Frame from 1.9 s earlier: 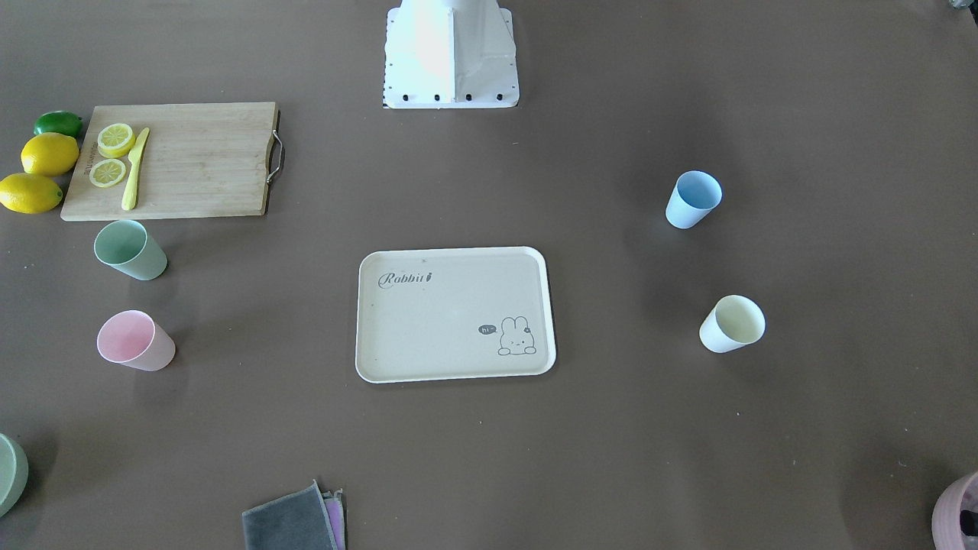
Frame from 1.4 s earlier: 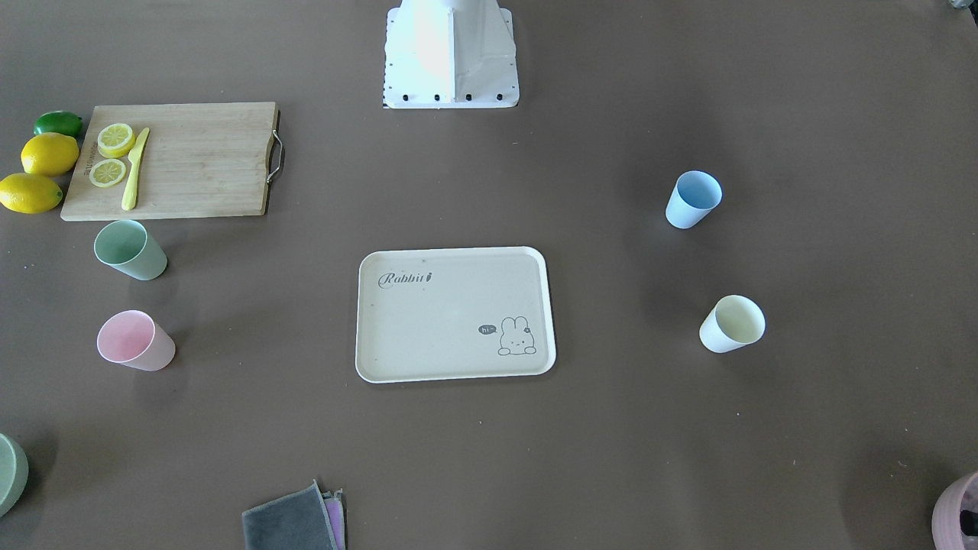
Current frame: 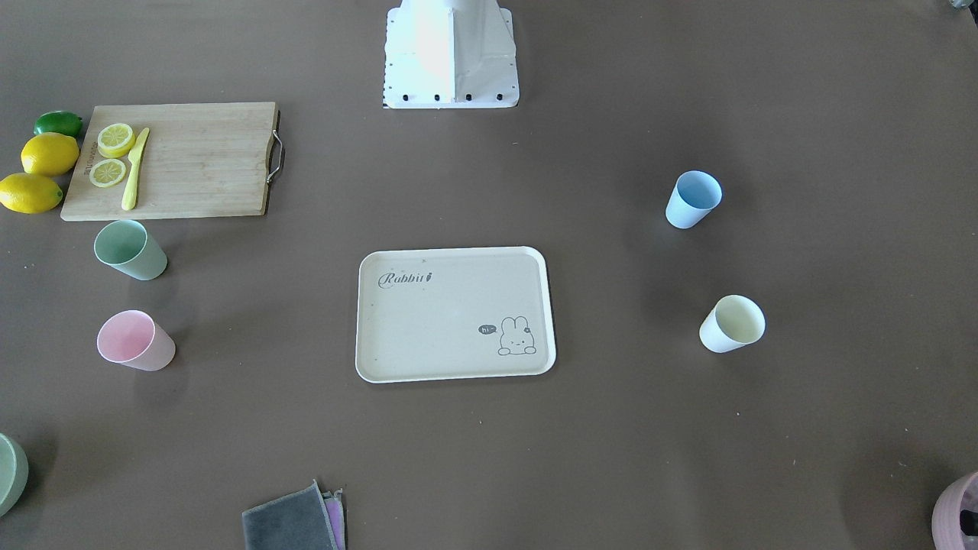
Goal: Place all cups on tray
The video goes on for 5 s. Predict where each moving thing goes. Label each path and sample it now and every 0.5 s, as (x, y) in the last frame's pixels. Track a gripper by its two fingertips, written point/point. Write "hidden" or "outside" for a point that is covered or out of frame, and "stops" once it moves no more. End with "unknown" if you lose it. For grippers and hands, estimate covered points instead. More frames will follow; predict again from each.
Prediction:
cream cup: (732, 324) (732, 324) (732, 324) (732, 324) (732, 324) (729, 323) (708, 324) (645, 329) (583, 334) (535, 337) (529, 334)
robot's left gripper: outside outside outside/(917, 245) (874, 321)/(819, 311) (811, 334)/(758, 324) (778, 332)/(737, 324) (742, 331)/(740, 331) (682, 344)/(680, 344) (578, 341)/(576, 341) (542, 333)/(537, 332) (580, 339)/(524, 333)
robot's right gripper: outside outside outside (69, 273)/(1, 276) (78, 273)/(10, 277) (77, 272)/(10, 276) (77, 272)/(9, 276) (77, 271)/(10, 275) (79, 272)/(12, 275) (87, 271)/(20, 275) (98, 279)/(31, 285)

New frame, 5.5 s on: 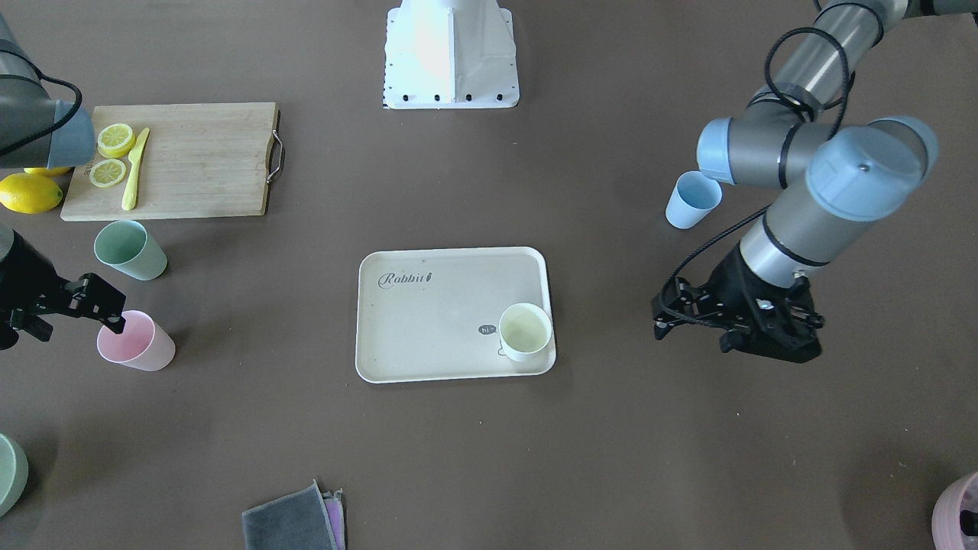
pink cup: (136, 341) (137, 340) (138, 338) (161, 337) (242, 334) (324, 332) (384, 330) stops
robot's left gripper: (715, 346)/(653, 333) (778, 345)/(716, 329) (780, 345)/(718, 329) (780, 345)/(718, 329) (777, 344)/(715, 328) (774, 344)/(713, 328) (774, 341)/(712, 325) (774, 283)/(718, 271) (759, 223)/(709, 212) (737, 212)/(689, 201) (728, 212)/(686, 203)
robot's right gripper: (119, 327)/(51, 334) (129, 338)/(61, 346) (122, 341)/(96, 344) (144, 348)/(140, 348) (286, 337)/(283, 337) (362, 327)/(359, 327) (391, 330)/(344, 326) (346, 343)/(282, 340) (255, 330)/(185, 330) (174, 313)/(99, 317) (163, 312)/(88, 317)

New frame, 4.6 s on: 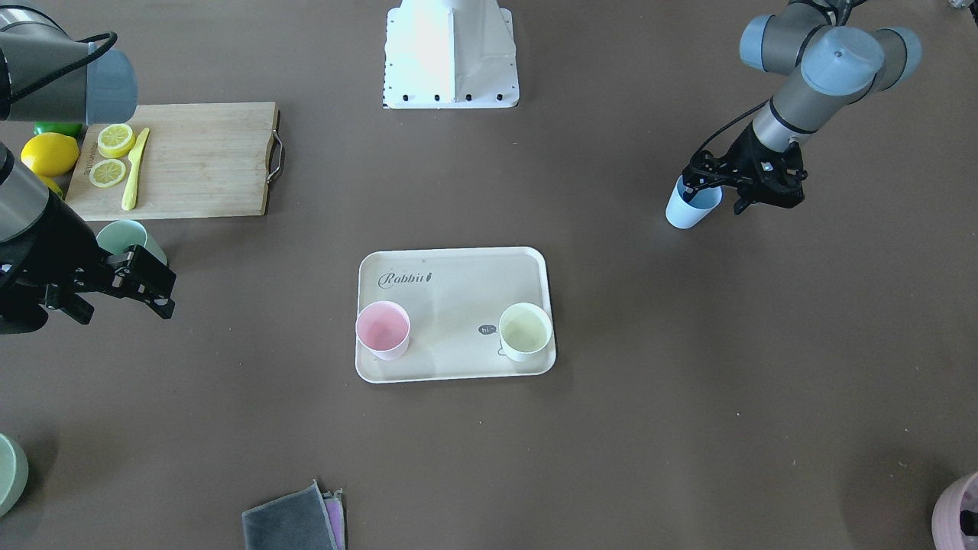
blue cup: (692, 199) (692, 199) (631, 212) (563, 226) (532, 253) (519, 265) stops
robot's left gripper: (734, 211)/(687, 200) (721, 213)/(688, 205) (664, 214)/(662, 214) (584, 231)/(582, 231) (544, 265)/(542, 264) (537, 269)/(527, 268) (606, 290)/(547, 280) (763, 322)/(697, 305) (799, 325)/(733, 308) stops
robot's right gripper: (168, 312)/(93, 317) (159, 312)/(84, 317) (100, 295)/(25, 302) (37, 268)/outside (26, 258)/outside (27, 255)/outside (38, 252)/outside (76, 247)/(12, 255) (111, 248)/(50, 255) (121, 252)/(81, 258) (146, 265)/(144, 266)

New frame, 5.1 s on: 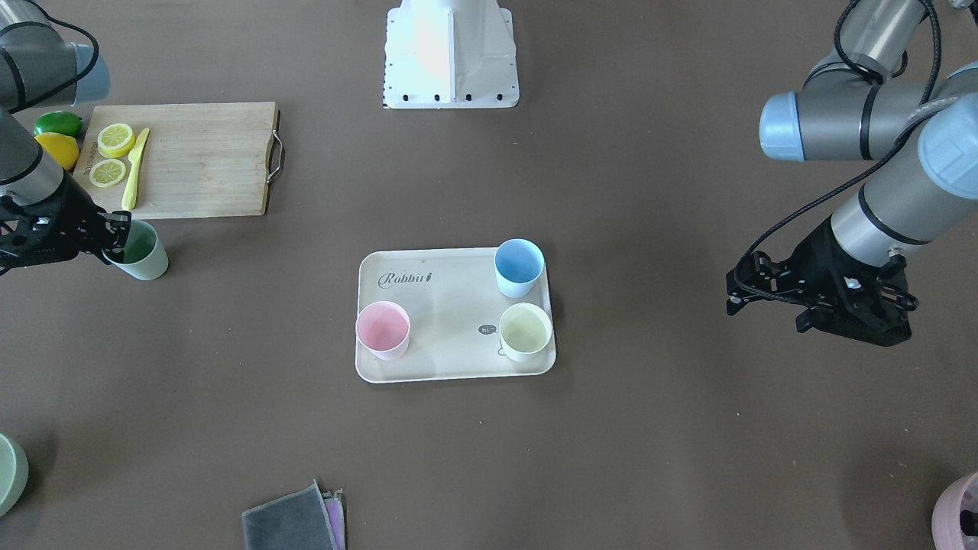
green cup: (136, 249) (282, 253) (380, 260) (397, 272) stops
robot's left gripper: (796, 324)/(730, 307) (794, 324)/(729, 307) (794, 324)/(729, 307) (795, 322)/(730, 306) (834, 306)/(770, 292) outside/(915, 249) outside outside outside outside outside
robot's right gripper: (158, 267)/(156, 267) (299, 263)/(297, 263) (376, 265)/(373, 265) (401, 271)/(354, 269) (296, 292)/(233, 293) (47, 275)/outside outside outside outside outside outside

